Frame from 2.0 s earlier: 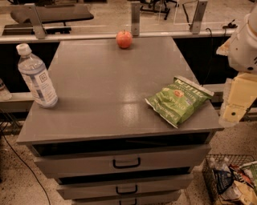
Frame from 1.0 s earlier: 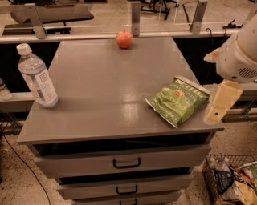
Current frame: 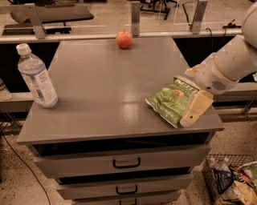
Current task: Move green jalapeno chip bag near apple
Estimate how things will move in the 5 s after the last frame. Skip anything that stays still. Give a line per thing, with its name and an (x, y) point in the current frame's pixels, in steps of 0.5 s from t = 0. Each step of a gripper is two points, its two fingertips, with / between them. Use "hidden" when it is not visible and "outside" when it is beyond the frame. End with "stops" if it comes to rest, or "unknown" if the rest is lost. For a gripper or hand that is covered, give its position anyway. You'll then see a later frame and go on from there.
green jalapeno chip bag: (179, 100) (178, 100) (176, 97) (177, 95) (182, 86) (191, 75) (201, 63) (193, 55) (185, 50) (176, 45) (168, 41)
robot gripper: (184, 124)/(186, 72) (179, 123)/(179, 80) (173, 115)/(176, 88) (176, 104)/(180, 88) (183, 92)/(187, 78) (193, 79)/(197, 66) (203, 68)/(207, 54) (196, 60)/(199, 47) (188, 55)/(192, 43) (180, 51)/(184, 40) (172, 47)/(176, 36)

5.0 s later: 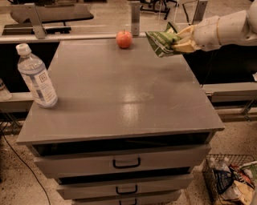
green jalapeno chip bag: (168, 41) (161, 41) (154, 40) (148, 40) (146, 40) (144, 40) (143, 40) (143, 52) (143, 55) stops
robot gripper: (172, 47)/(176, 36) (165, 47)/(169, 36) (159, 47)/(162, 36) (154, 46)/(156, 36) (152, 46)/(154, 36) (150, 45)/(152, 35) (149, 45)/(151, 35) (148, 52)/(148, 27) (149, 60)/(152, 15) (156, 54)/(162, 9) (162, 49)/(172, 4)

